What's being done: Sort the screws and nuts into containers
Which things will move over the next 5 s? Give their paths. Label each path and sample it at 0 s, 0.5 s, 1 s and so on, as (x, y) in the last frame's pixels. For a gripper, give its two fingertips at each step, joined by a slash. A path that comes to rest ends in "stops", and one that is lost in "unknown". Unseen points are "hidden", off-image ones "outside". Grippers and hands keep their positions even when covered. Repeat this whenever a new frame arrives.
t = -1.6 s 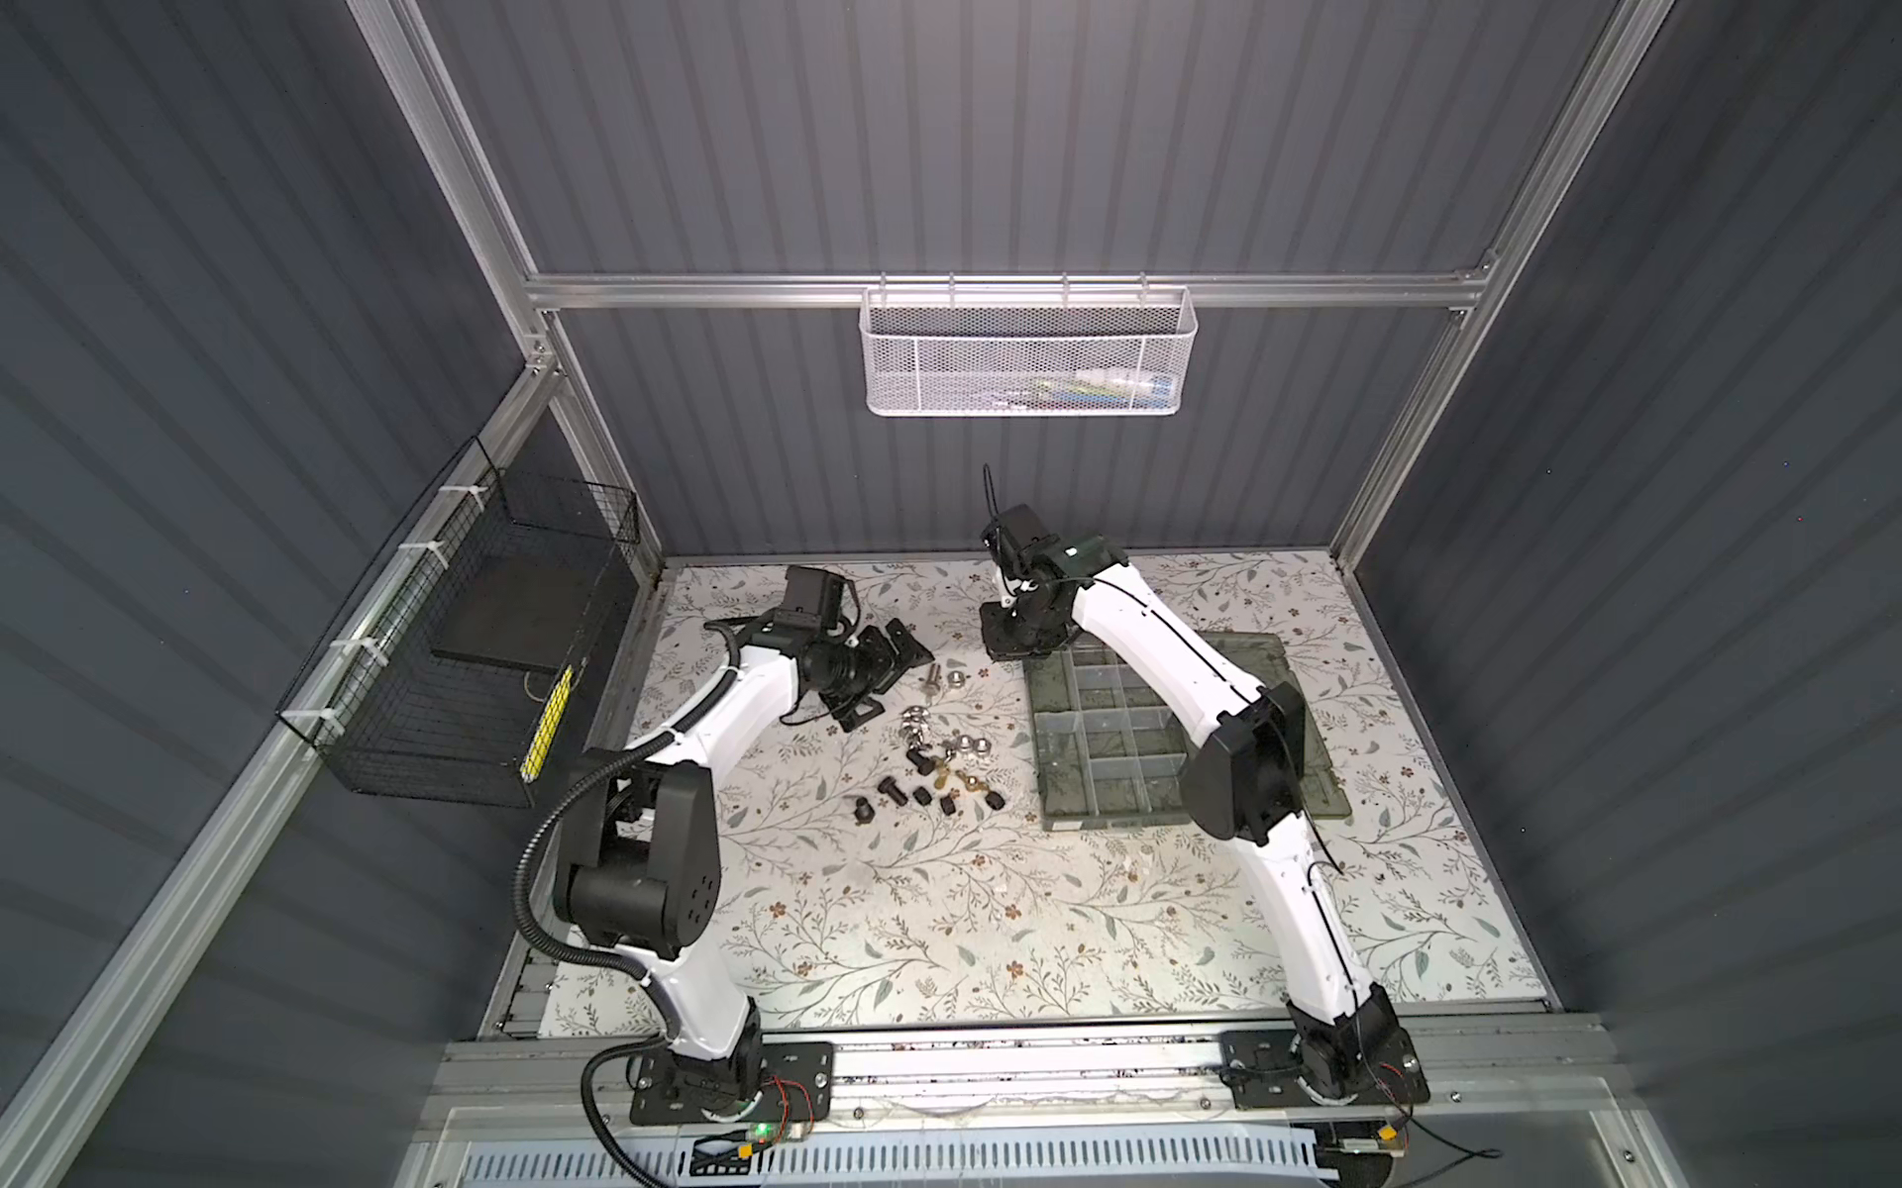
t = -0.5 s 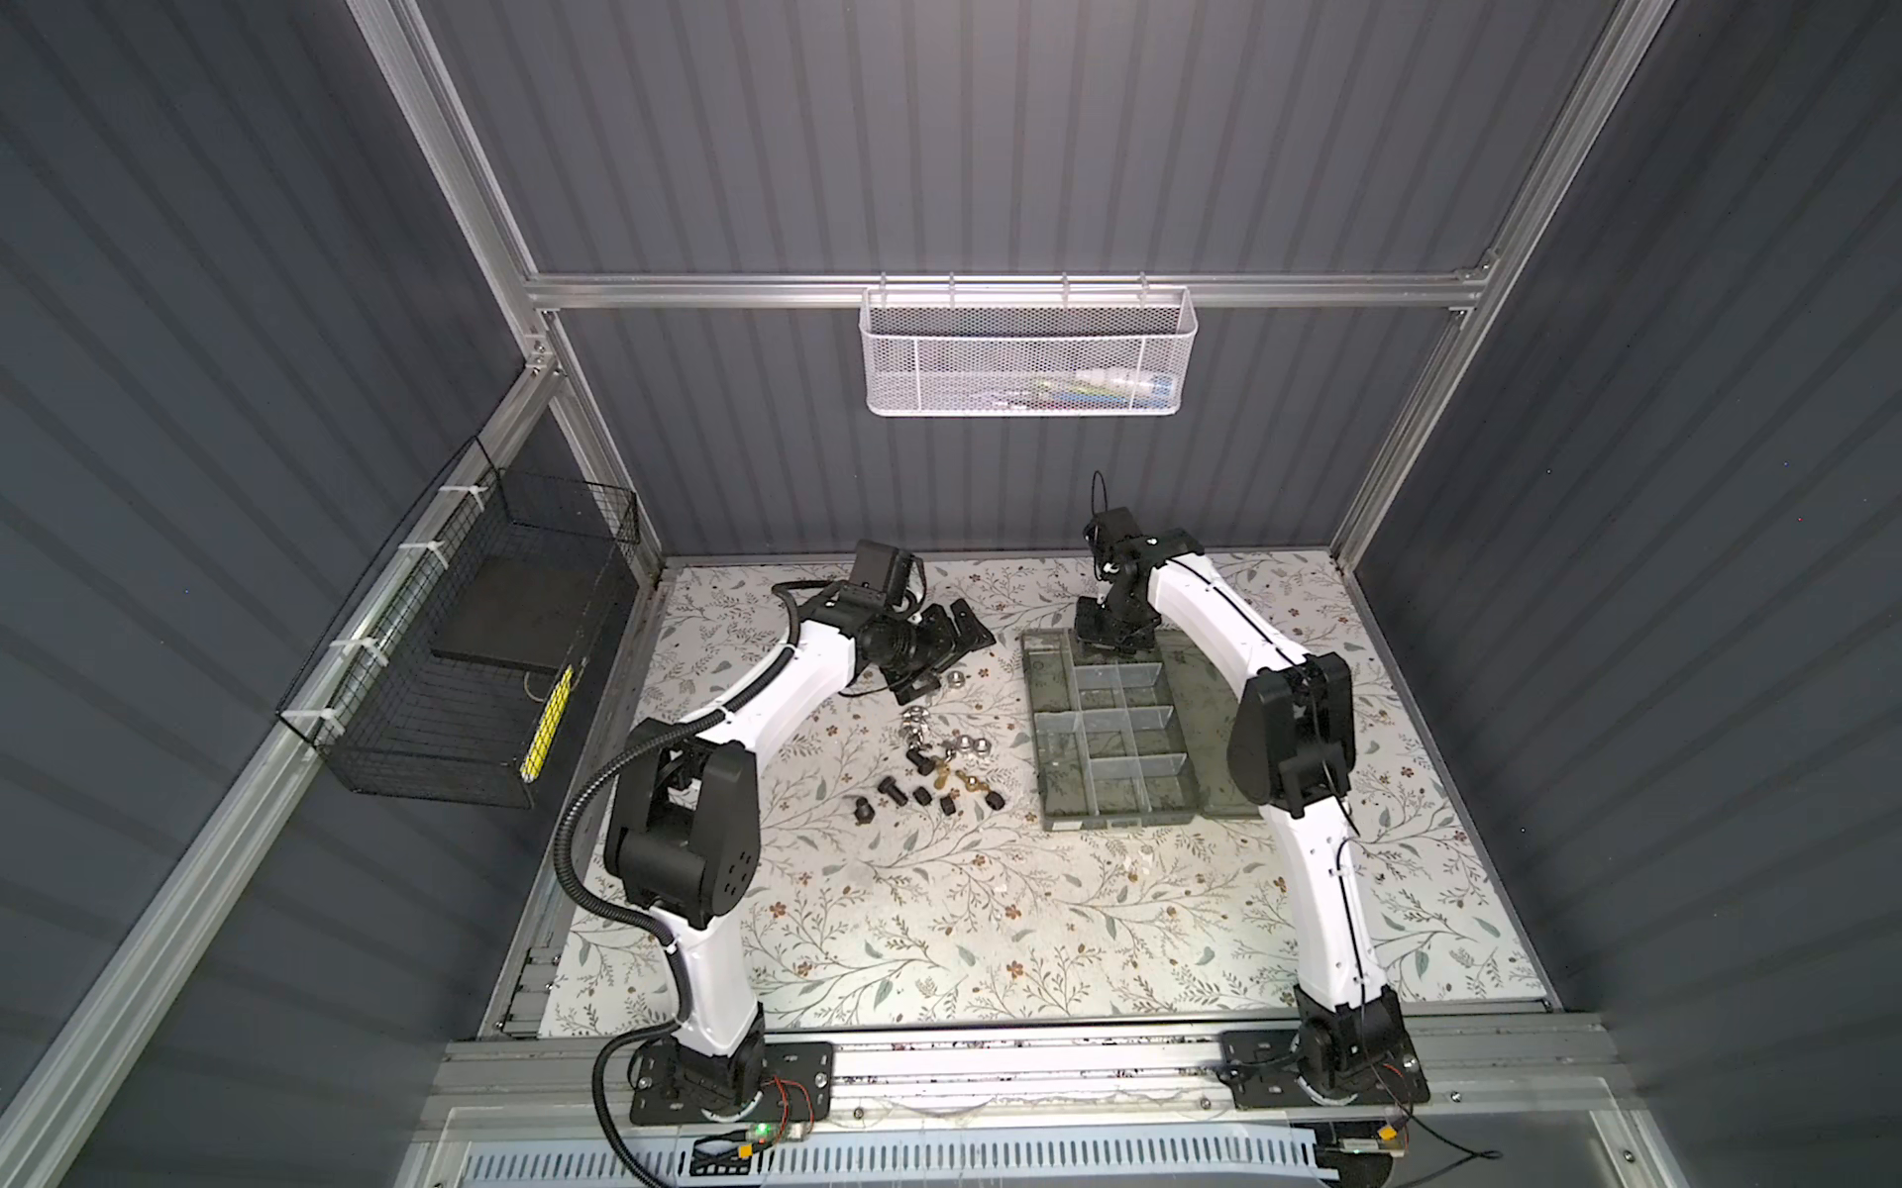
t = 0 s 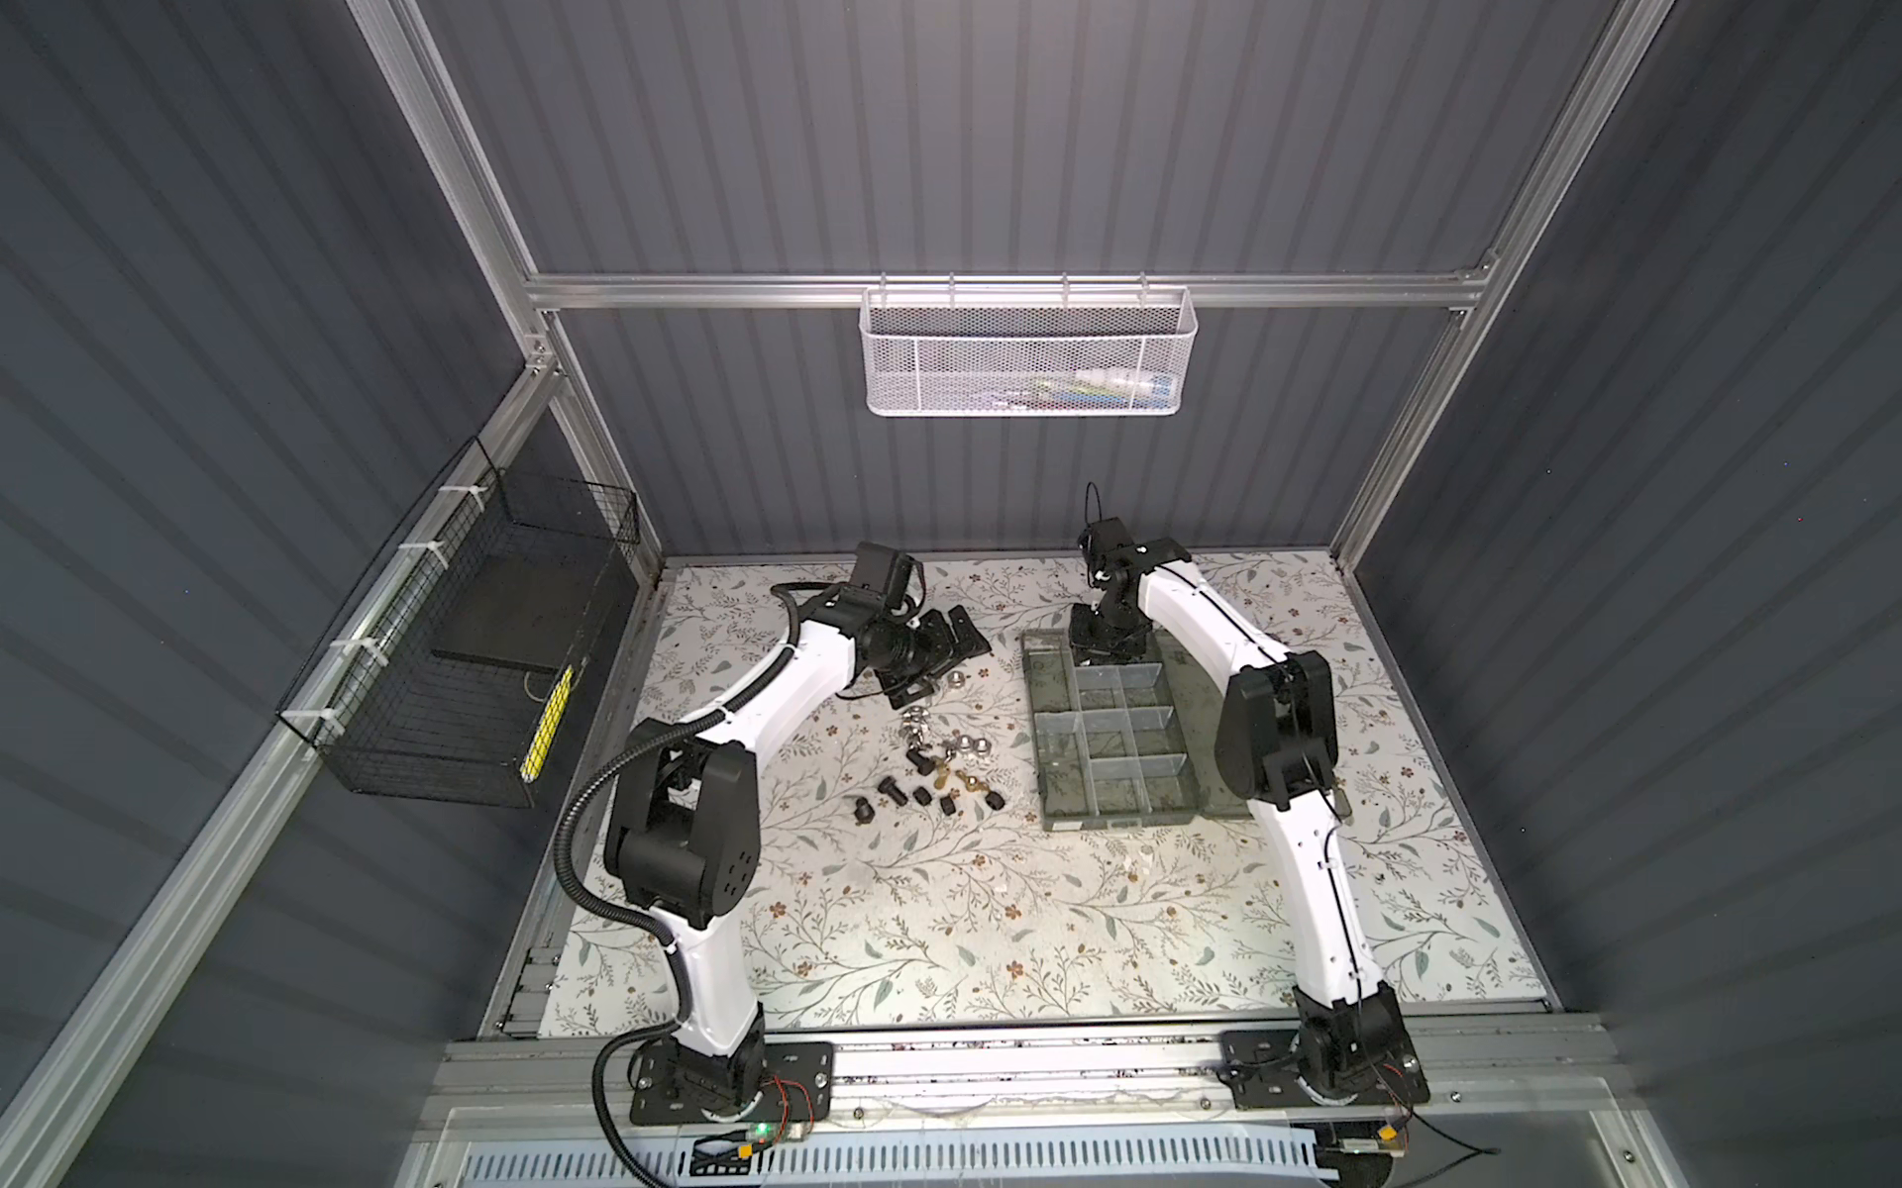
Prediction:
robot's left gripper: (936, 687)/(989, 649) (933, 688)/(987, 651) (932, 677)/(987, 640) (922, 662)/(983, 635) (922, 655)/(978, 646) (966, 666)/(1012, 667) (949, 666)/(992, 671) (945, 676)/(980, 683) stops
robot's right gripper: (1075, 659)/(1096, 663) (1071, 655)/(1097, 660) (1064, 634)/(1096, 641) (1065, 591)/(1115, 610) (1070, 629)/(1136, 653) (1070, 652)/(1135, 673) (1063, 661)/(1128, 679) (1058, 669)/(1122, 686) stops

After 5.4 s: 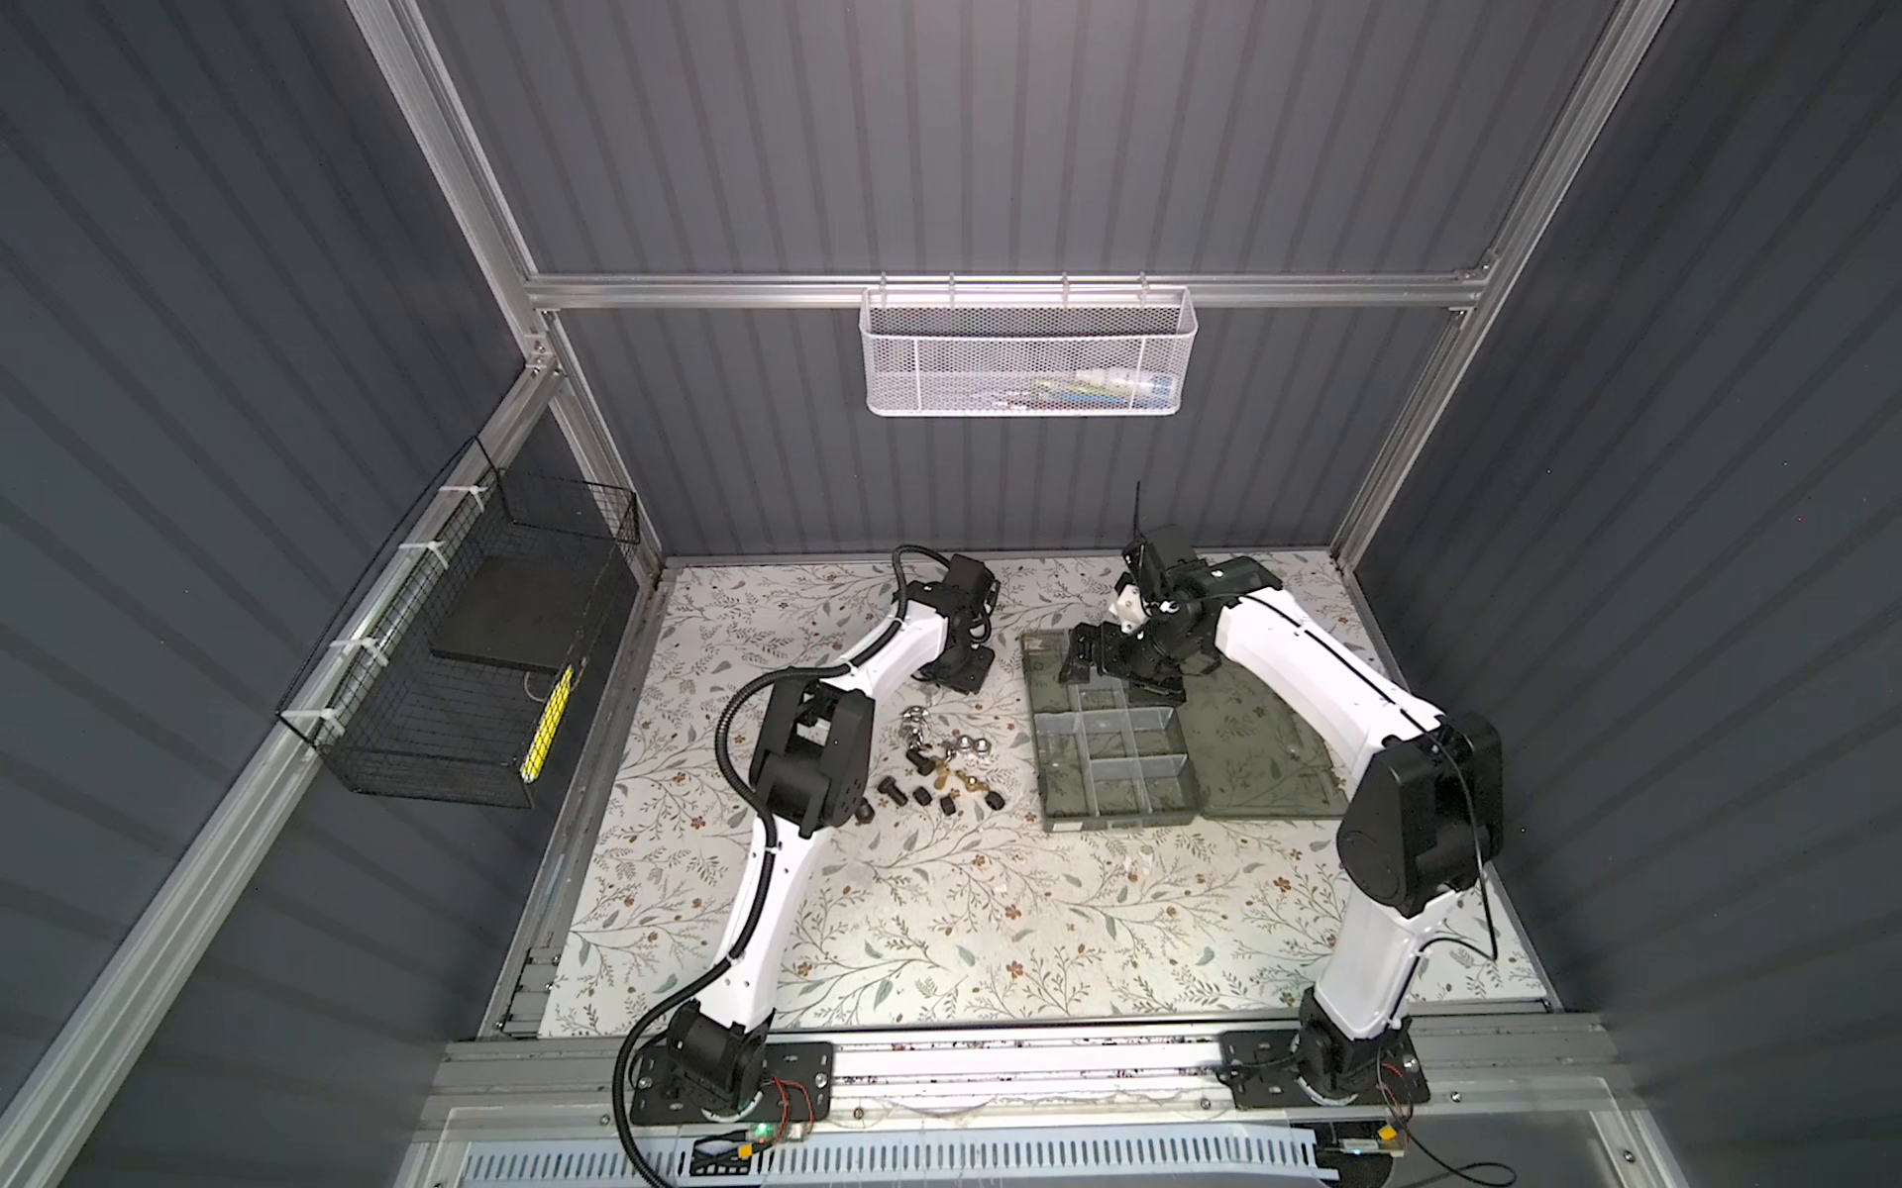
robot's left gripper: (955, 680)/(970, 686) (964, 684)/(978, 686) (975, 691)/(989, 689) (989, 654)/(1002, 650) (1029, 619)/(1042, 613) (1080, 617)/(1092, 611) (1079, 641)/(1091, 634) (1081, 649)/(1096, 641) (1080, 649)/(1097, 639) (1070, 629)/(1094, 616) (981, 602)/(1015, 587)
robot's right gripper: (1059, 680)/(1126, 699) (1058, 679)/(1125, 698) (1062, 671)/(1127, 693) (1079, 661)/(1143, 687) (1108, 651)/(1171, 682) (1131, 659)/(1194, 694) (1148, 667)/(1209, 705) (1150, 663)/(1209, 703) (1152, 662)/(1211, 702) (1148, 657)/(1206, 698) (1072, 642)/(1135, 668)

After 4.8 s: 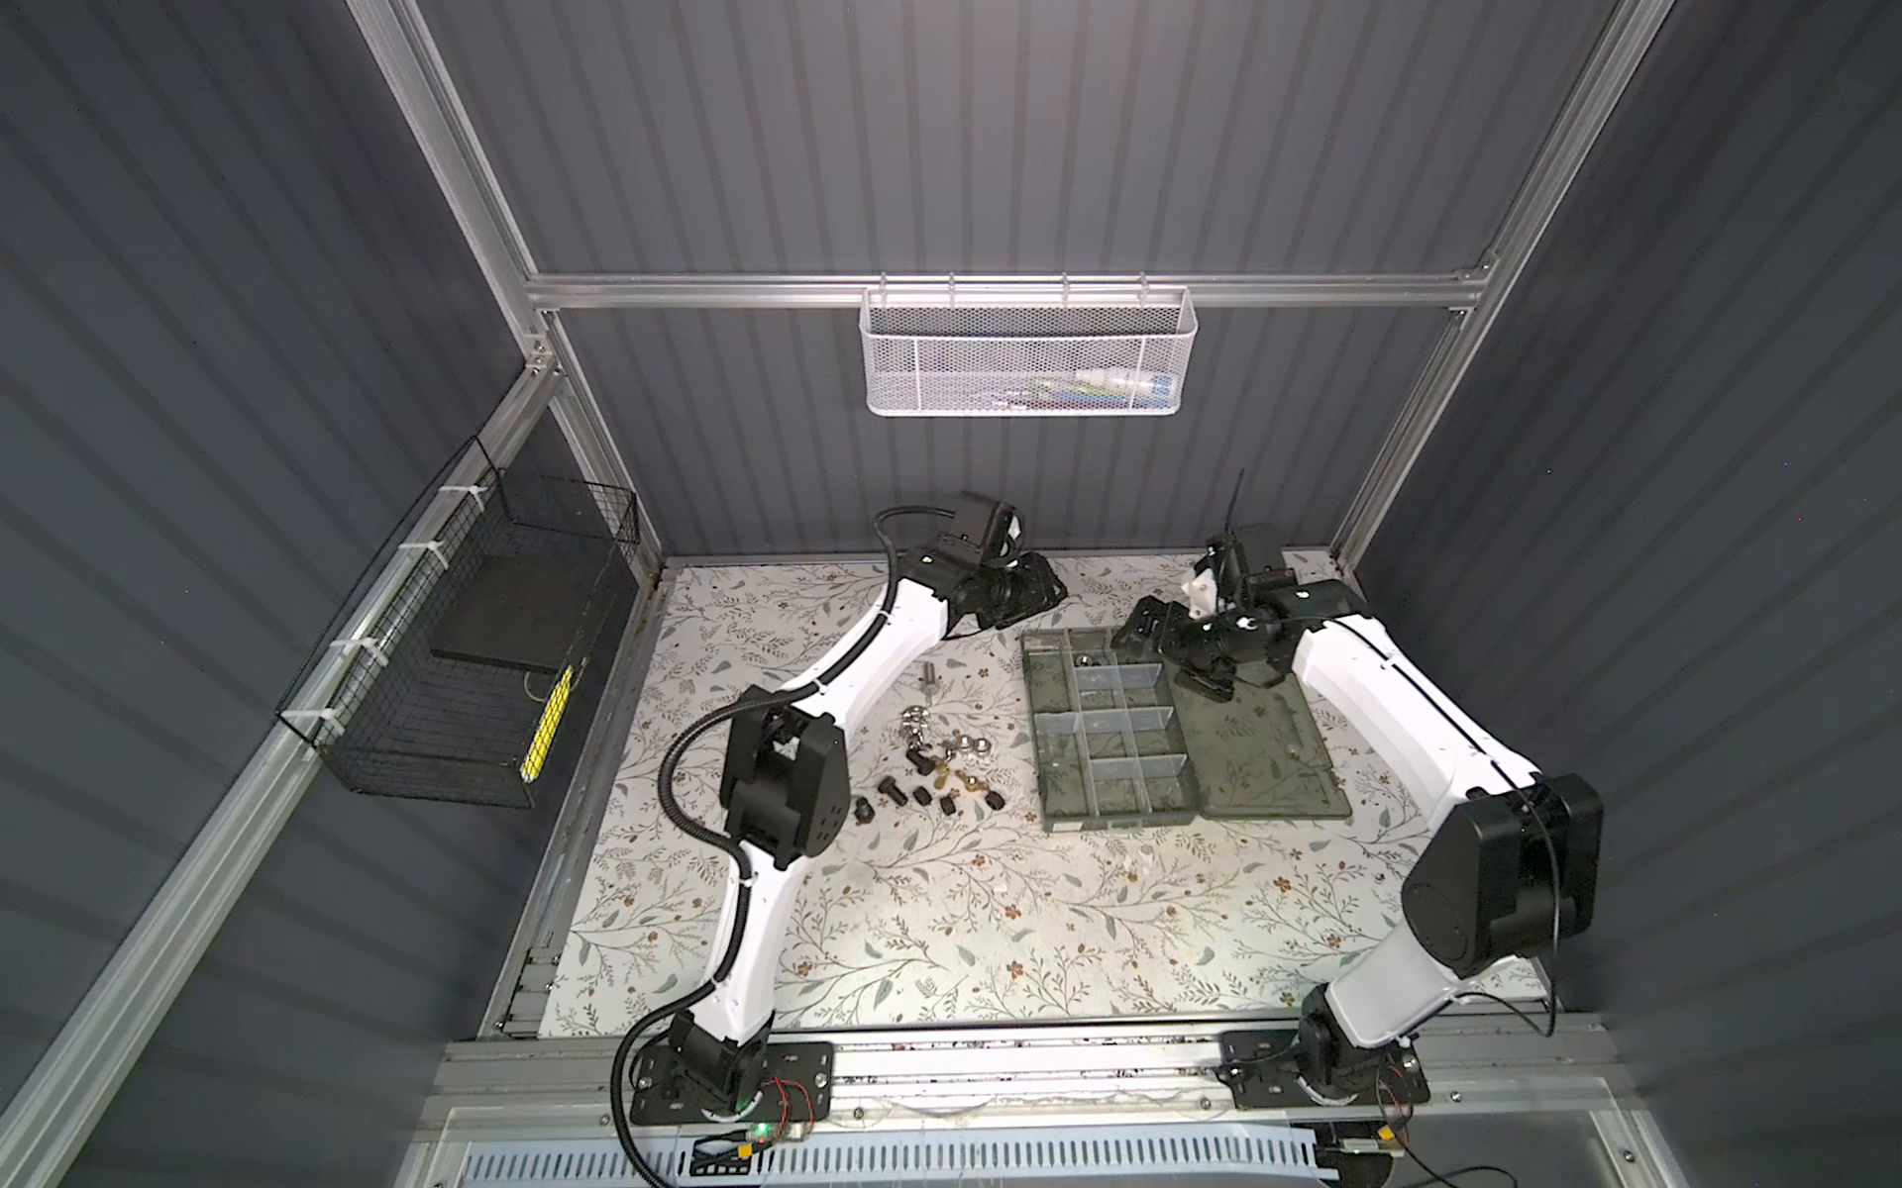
robot's left gripper: (1033, 603)/(1062, 590) (914, 624)/(963, 602) (846, 698)/(906, 662) (846, 770)/(903, 729) (854, 773)/(906, 729) (851, 772)/(904, 729) (852, 770)/(905, 728) (859, 761)/(909, 717) (870, 738)/(913, 690) (926, 666)/(970, 624) (991, 622)/(1038, 587)
robot's right gripper: (1111, 645)/(1172, 679) (1027, 660)/(1093, 676) (973, 708)/(1042, 702) (952, 748)/(1007, 733) (961, 756)/(998, 745) (972, 749)/(999, 740) (968, 755)/(990, 747) (971, 756)/(988, 749) (971, 719)/(987, 716) (1012, 645)/(1029, 645) (1083, 640)/(1100, 643)

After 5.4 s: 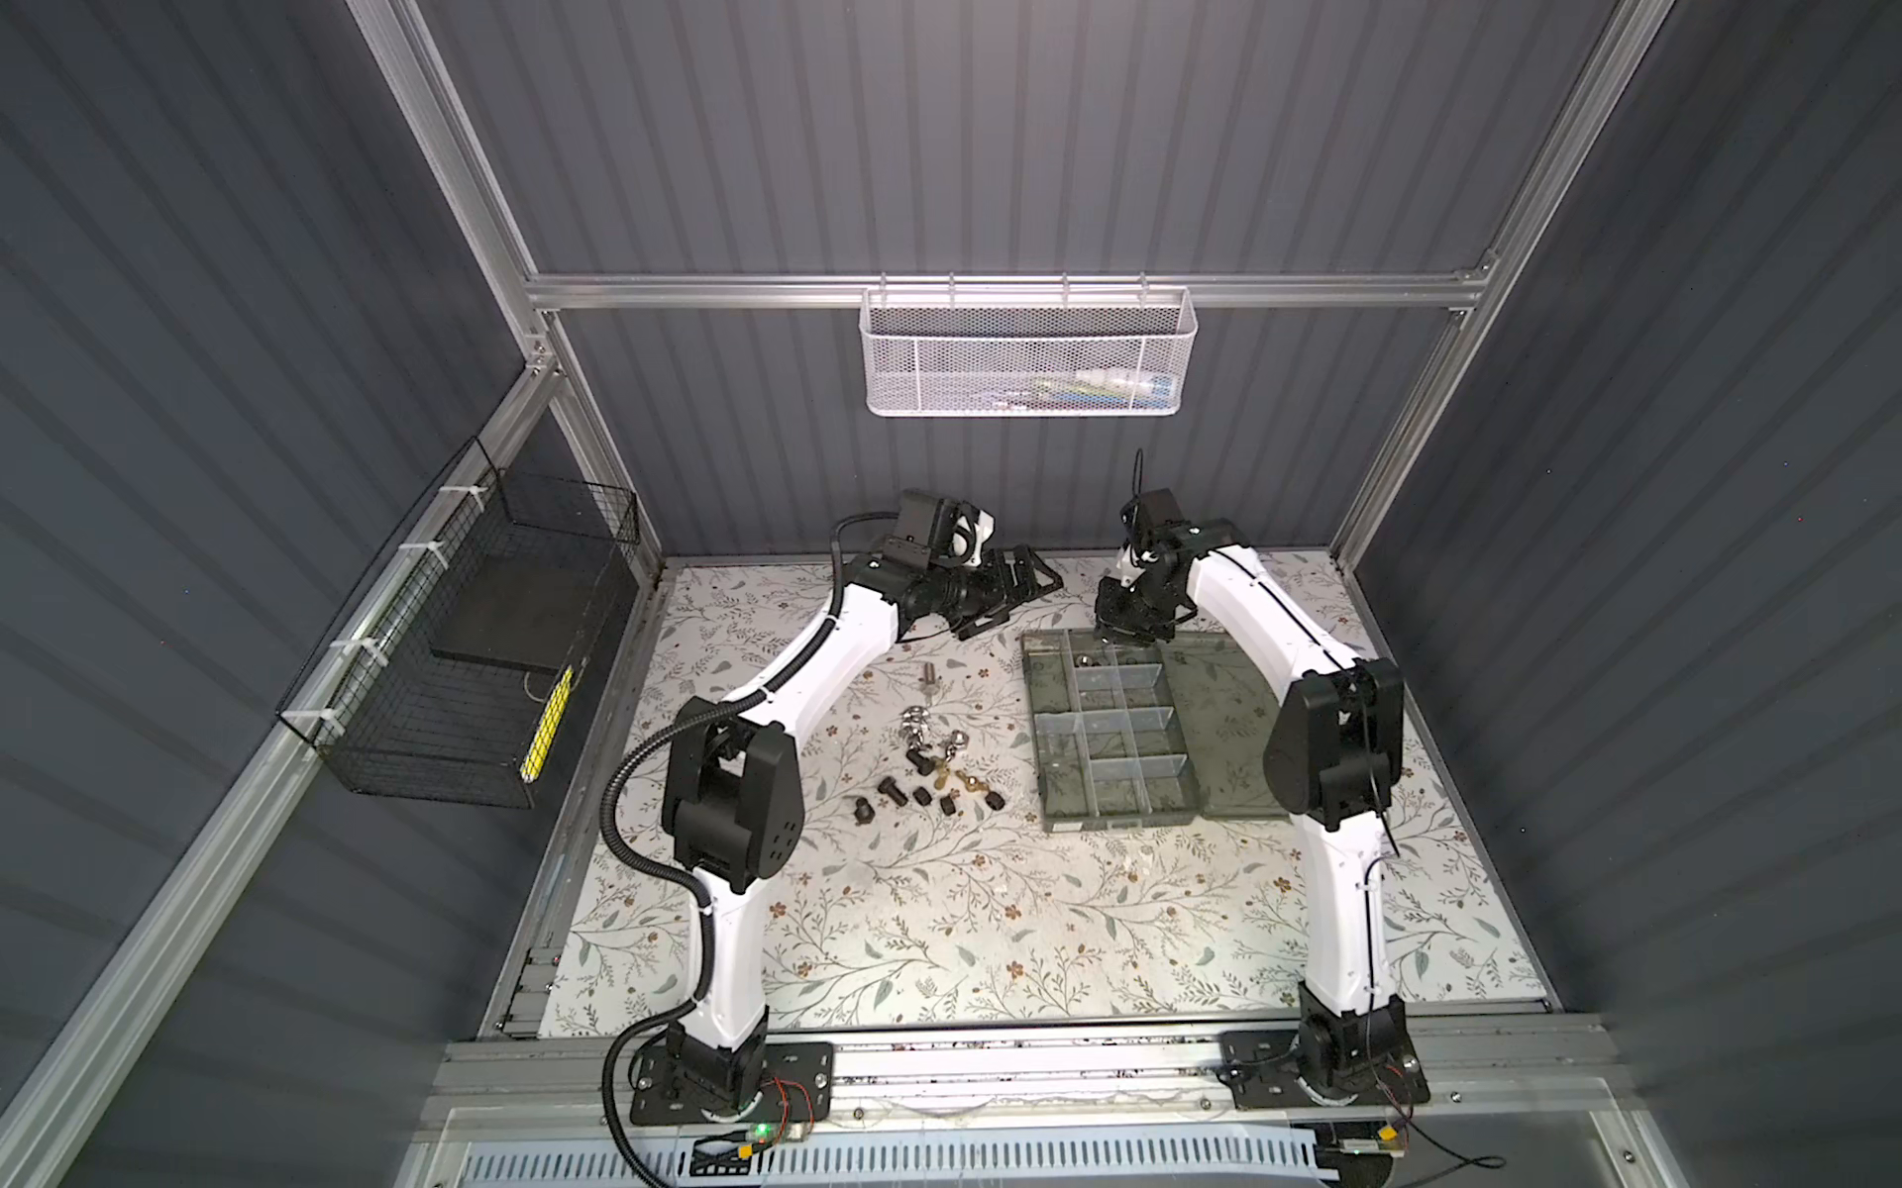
robot's left gripper: (1008, 612)/(1058, 581) (1007, 612)/(1058, 582) (1003, 619)/(1055, 589) (1000, 612)/(1052, 584) (1009, 609)/(1057, 583) (961, 652)/(1021, 629) (931, 730)/(988, 720) (940, 732)/(979, 731) (947, 742)/(976, 748) stops
robot's right gripper: (1094, 636)/(1109, 640) (1075, 657)/(1091, 663) (1069, 653)/(1093, 662) (1067, 641)/(1097, 653) (1061, 611)/(1116, 629) (1063, 637)/(1129, 653) (1029, 683)/(1096, 690) (1032, 689)/(1099, 696) stops

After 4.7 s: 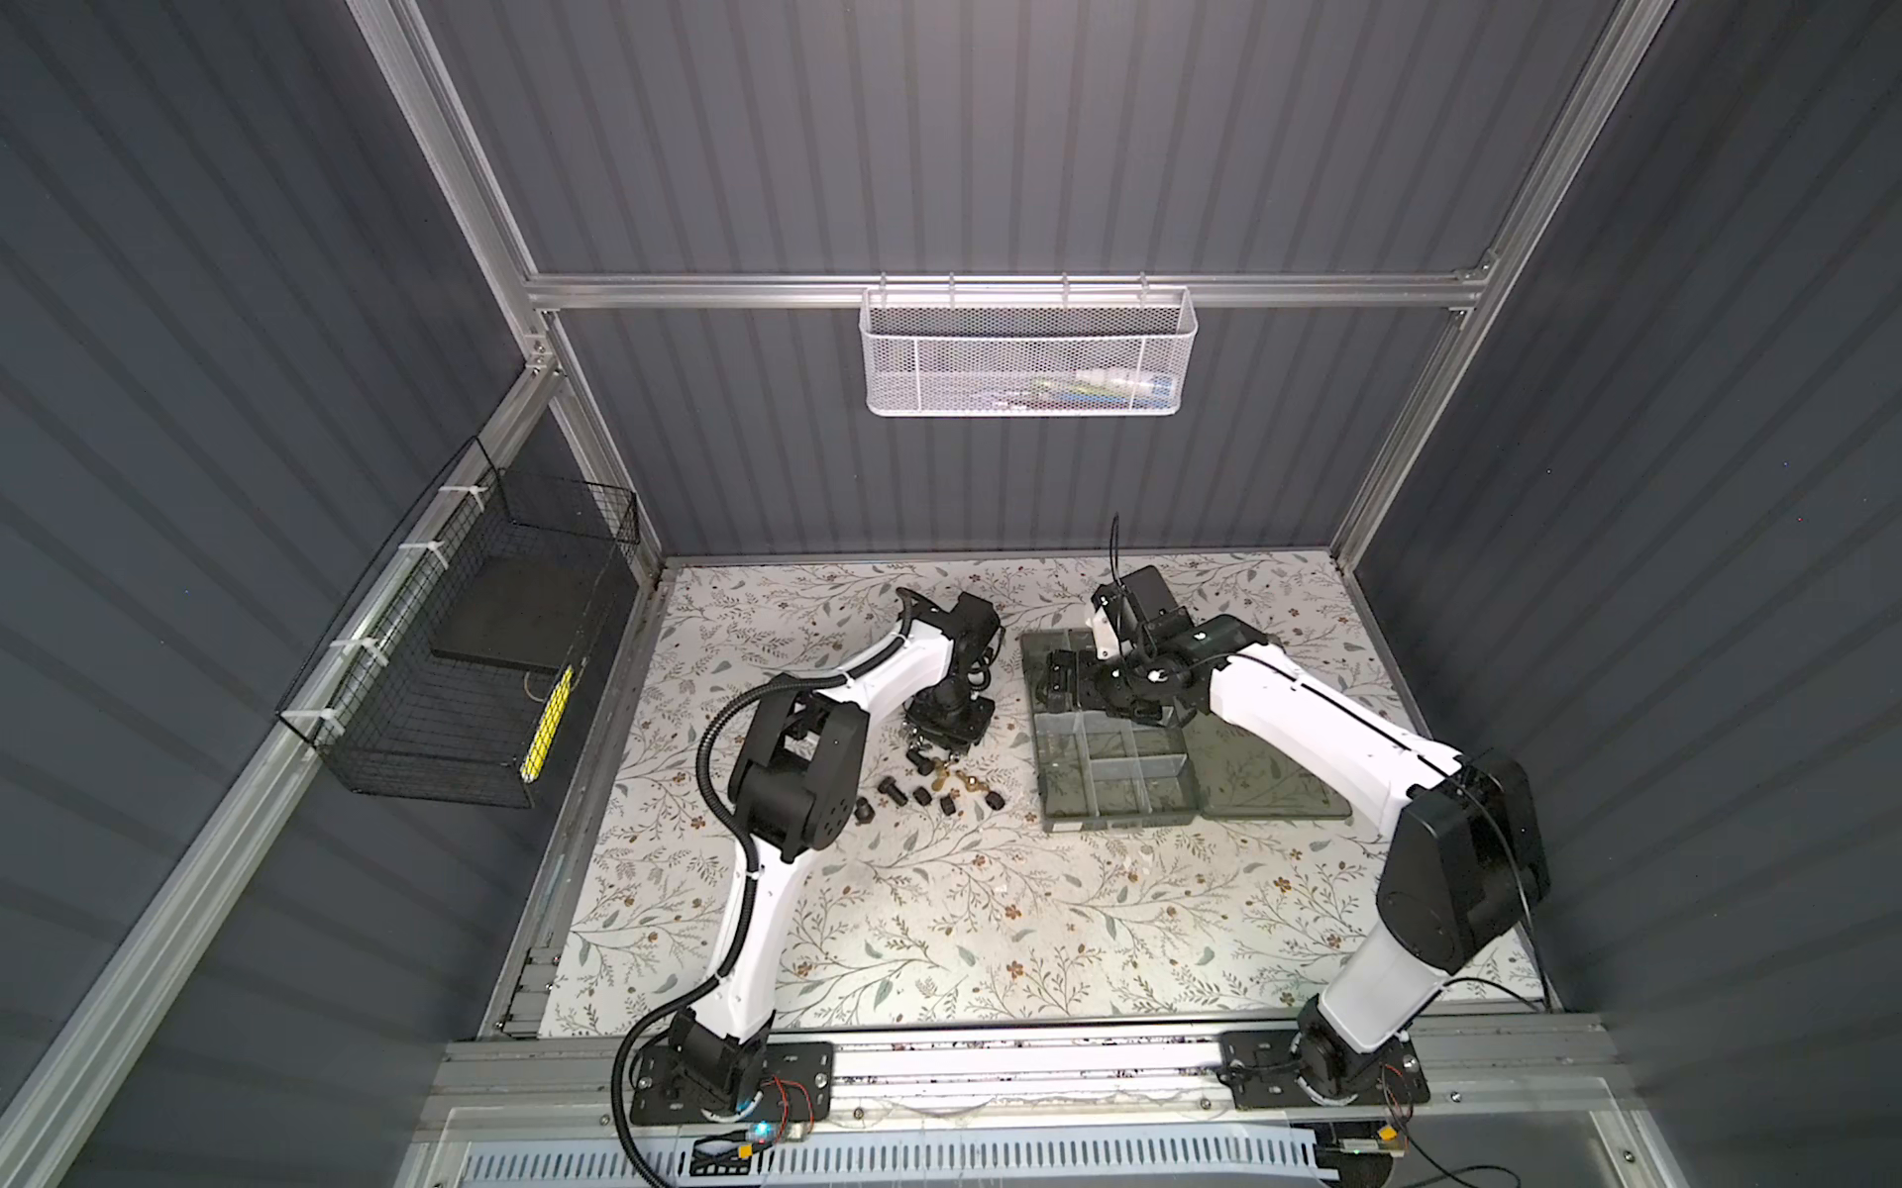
robot's left gripper: (950, 747)/(966, 752) (951, 745)/(968, 751) (952, 744)/(966, 749) (967, 730)/(981, 733) (996, 680)/(1011, 681) (1032, 649)/(1047, 647) (1075, 641)/(1088, 638) (1086, 655)/(1098, 652) (1085, 652)/(1105, 645) (1073, 650)/(1105, 639) (982, 618)/(1040, 593)
robot's right gripper: (1037, 693)/(1104, 701) (1040, 692)/(1106, 703) (1045, 690)/(1111, 703) (1048, 688)/(1114, 702) (1068, 674)/(1131, 696) (1097, 663)/(1157, 692) (1118, 663)/(1179, 695) (1144, 682)/(1208, 716) (1163, 691)/(1226, 728) (1144, 673)/(1202, 715) (1073, 635)/(1131, 669)

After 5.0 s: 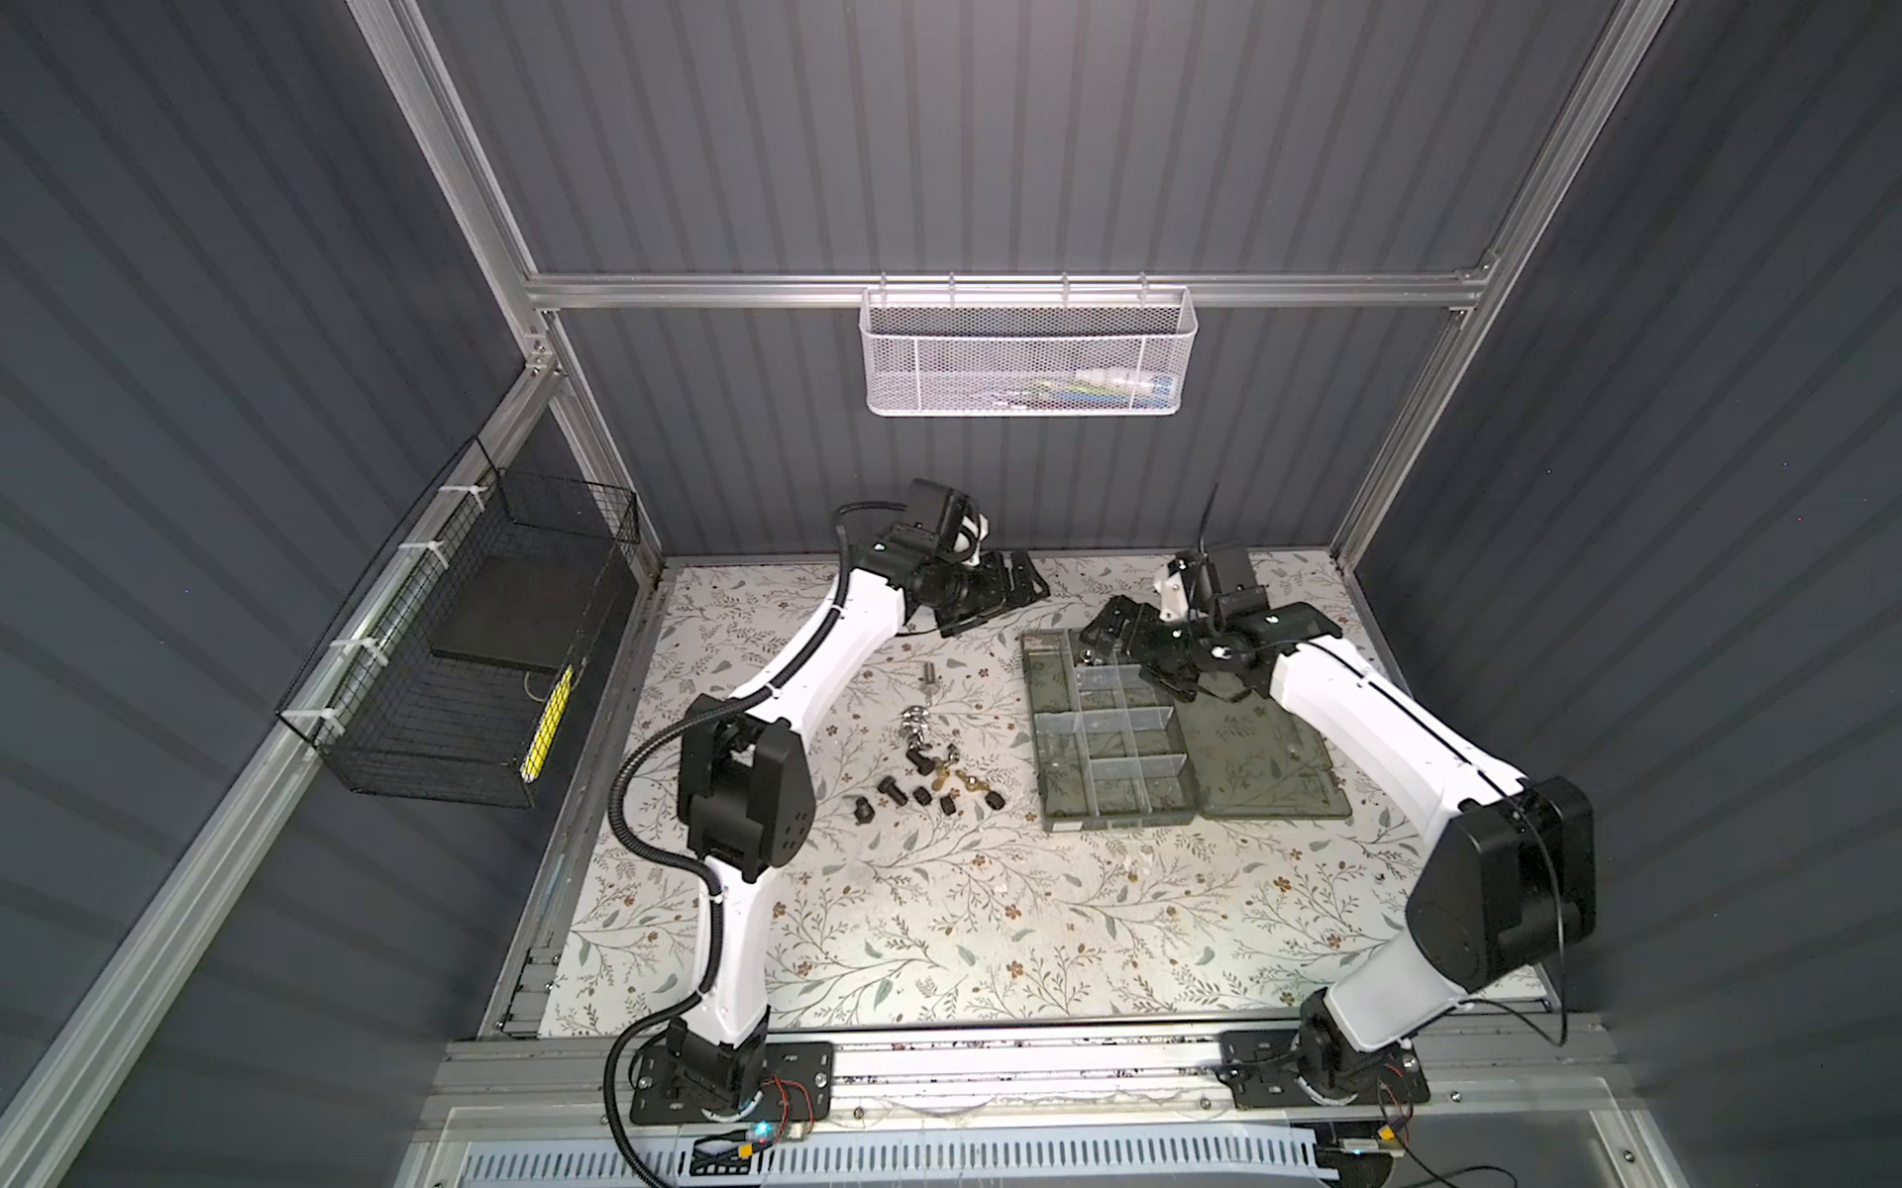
silver bolt: (930, 680) (930, 680) (930, 680) (930, 680) (931, 681) (933, 683) (938, 683) (956, 683) (982, 672) (1013, 674) (1044, 676)
robot's left gripper: (989, 617)/(1047, 592) (877, 662)/(929, 624) (852, 736)/(898, 690) (851, 746)/(896, 699) (851, 757)/(895, 709) (847, 767)/(894, 720) (847, 773)/(894, 727) (848, 774)/(895, 726) (872, 730)/(914, 683) (922, 682)/(966, 640) (938, 678)/(982, 637)
robot's right gripper: (1080, 638)/(1137, 672) (982, 637)/(1044, 659) (916, 664)/(975, 675) (914, 677)/(965, 693) (916, 675)/(955, 690) (922, 681)/(948, 692) (933, 691)/(951, 699) (954, 692)/(969, 698) (975, 667)/(991, 672) (1018, 640)/(1034, 646) (1053, 685)/(1069, 691)

